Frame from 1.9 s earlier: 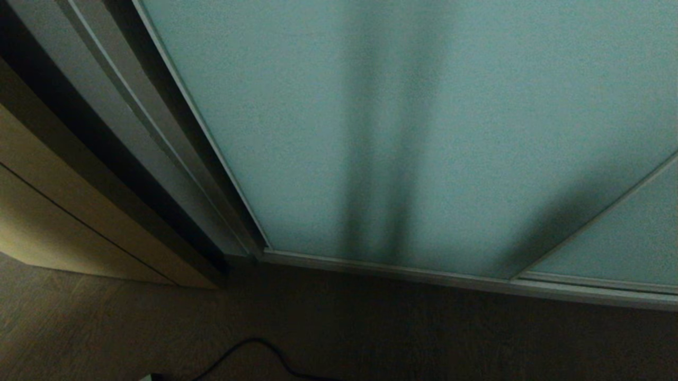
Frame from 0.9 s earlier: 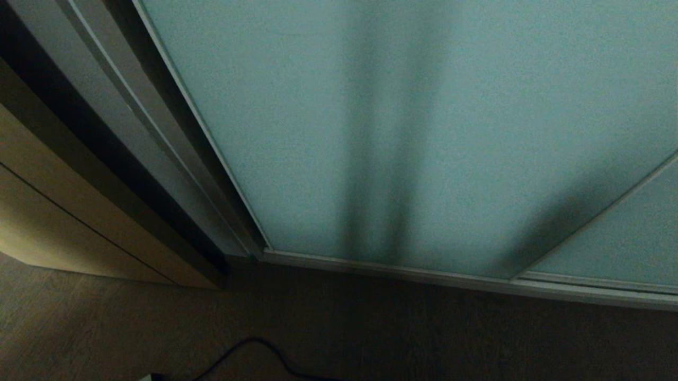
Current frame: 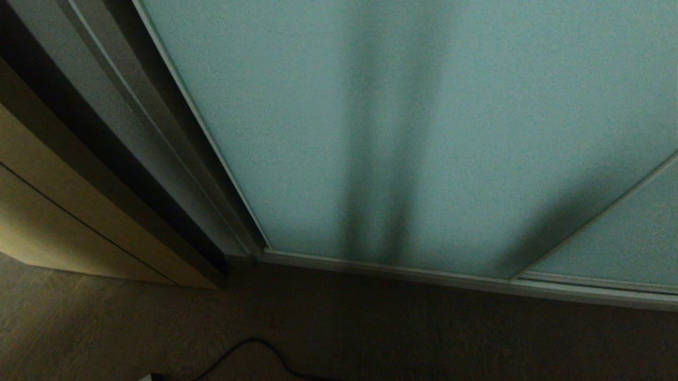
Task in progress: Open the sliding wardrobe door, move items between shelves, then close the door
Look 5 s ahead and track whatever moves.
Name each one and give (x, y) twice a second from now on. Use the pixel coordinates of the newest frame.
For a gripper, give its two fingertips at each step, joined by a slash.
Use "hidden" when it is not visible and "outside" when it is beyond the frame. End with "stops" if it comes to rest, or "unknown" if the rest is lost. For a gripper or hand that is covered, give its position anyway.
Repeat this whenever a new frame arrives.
frosted sliding wardrobe door: (398, 127) (398, 127) (398, 127) (398, 127) (398, 127) (398, 127) (398, 127) (409, 129) (448, 133) (507, 141) (543, 159)
black robot gripper: outside outside outside outside outside outside (153, 10)/(146, 4) (172, 18)/(166, 13) (233, 21)/(227, 15) (260, 42)/(254, 36) outside

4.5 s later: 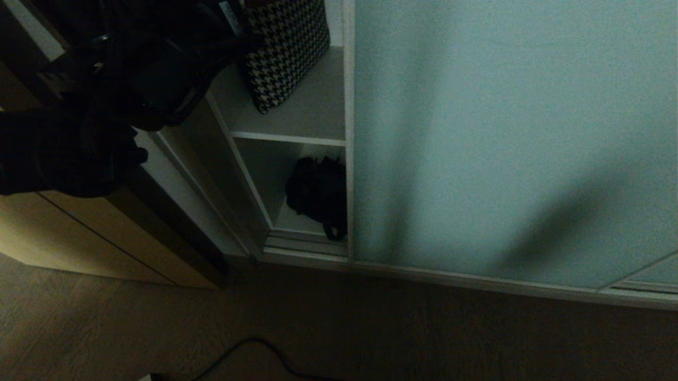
frosted sliding wardrobe door: (511, 142) (545, 160) (579, 178) (609, 200) (623, 230) (632, 249) (638, 257) (641, 257) (643, 249) (646, 241) (648, 234)
black bag with straps: (337, 197) (337, 197) (337, 197) (337, 197) (337, 197) (337, 197) (337, 194) (335, 177) (334, 156) (333, 134) (331, 109)

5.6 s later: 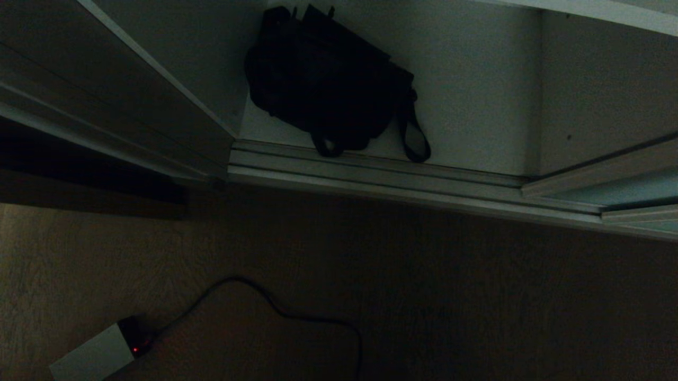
black robot gripper: outside outside outside (167, 340)/(164, 350) (242, 269)/(241, 277) (290, 198)/(285, 204) (303, 151)/(297, 162) (332, 133)/(323, 143) (334, 130)/(325, 138) (336, 127)/(327, 135) (339, 122)/(330, 131)

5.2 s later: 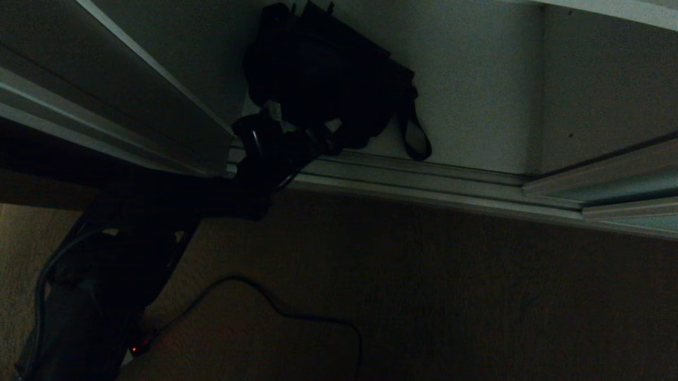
frosted sliding wardrobe door: (642, 219) (642, 219) (643, 233) (645, 246) (645, 254) (645, 254) (645, 254) (645, 254) (645, 254) (645, 254) (645, 243)
black bag with straps: (327, 79) (327, 79) (328, 89) (329, 96) (331, 98) (331, 98) (332, 101) (339, 110) (344, 122) (340, 128) (333, 130)
black robot gripper: (340, 121)/(331, 129) (342, 112)/(334, 123) (344, 122)/(336, 131) (345, 129)/(337, 136) (342, 130)/(335, 136) (332, 131)/(327, 135) (333, 135)/(327, 137) (348, 140)/(343, 138) (357, 146)/(352, 142) (356, 144)/(351, 140) (351, 143)/(346, 139)

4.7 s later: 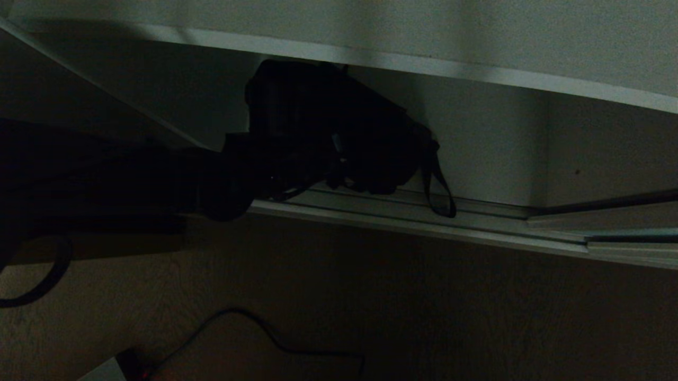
frosted sliding wardrobe door: (645, 254) (644, 237) (642, 221) (640, 206) (640, 206) (640, 206) (640, 206) (637, 212) (634, 218) (631, 226) (629, 234)
black bag with straps: (338, 129) (330, 131) (326, 133) (322, 135) (304, 148) (287, 166) (271, 179) (260, 178) (252, 177) (253, 180) (254, 184)
black robot gripper: (355, 143)/(350, 139) (349, 143)/(344, 139) (347, 144)/(342, 140) (345, 146)/(340, 141) (325, 158)/(321, 153) (311, 181)/(307, 176) (287, 195)/(284, 189) (267, 191)/(265, 184) (253, 183)/(251, 175) (251, 170)/(249, 162) (249, 156)/(247, 149)

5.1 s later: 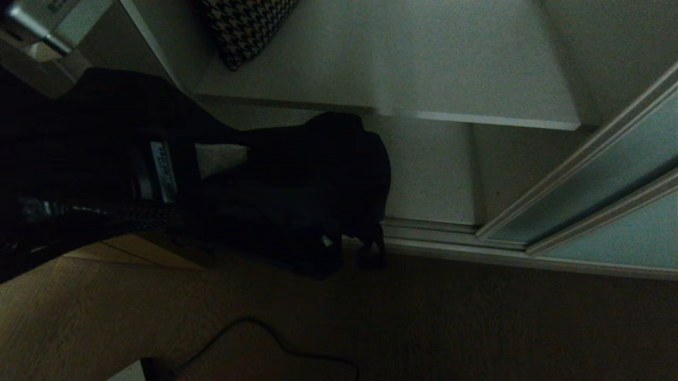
frosted sliding wardrobe door: (628, 235) (626, 237) (625, 238) (625, 237) (625, 237) (625, 237) (628, 260) (624, 295) (621, 308) stops
black bag with straps: (254, 184) (275, 149) (284, 114) (288, 79) (298, 53) (325, 51) (336, 51) (354, 54) (334, 58) (295, 38) (270, 53)
black robot gripper: (249, 155)/(247, 147) (254, 96)/(252, 88) outside outside outside outside outside outside outside outside (284, 8)/(275, 3)

